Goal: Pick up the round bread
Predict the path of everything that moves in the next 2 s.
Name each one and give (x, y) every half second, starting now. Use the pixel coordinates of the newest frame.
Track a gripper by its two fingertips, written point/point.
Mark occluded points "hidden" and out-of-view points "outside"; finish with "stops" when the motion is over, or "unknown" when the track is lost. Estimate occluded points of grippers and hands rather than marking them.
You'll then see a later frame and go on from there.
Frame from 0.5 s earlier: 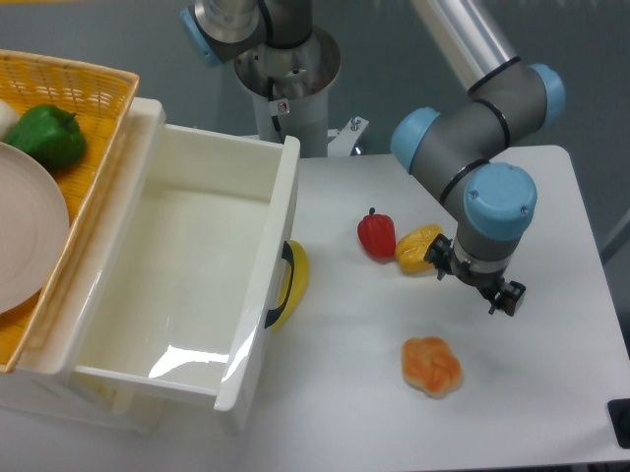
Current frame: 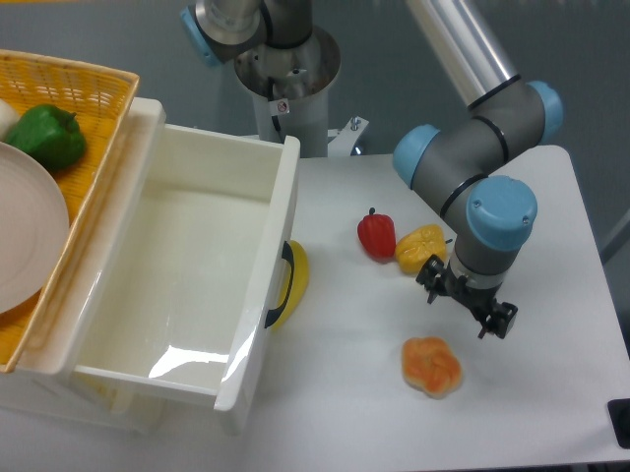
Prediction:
round orange bread: (431, 366) (431, 366) (430, 366) (433, 365) (469, 350)
gripper: (482, 327)/(436, 295) (461, 359)/(415, 328) (440, 367)/(403, 338) (430, 349)/(430, 349) (468, 335)/(468, 335)

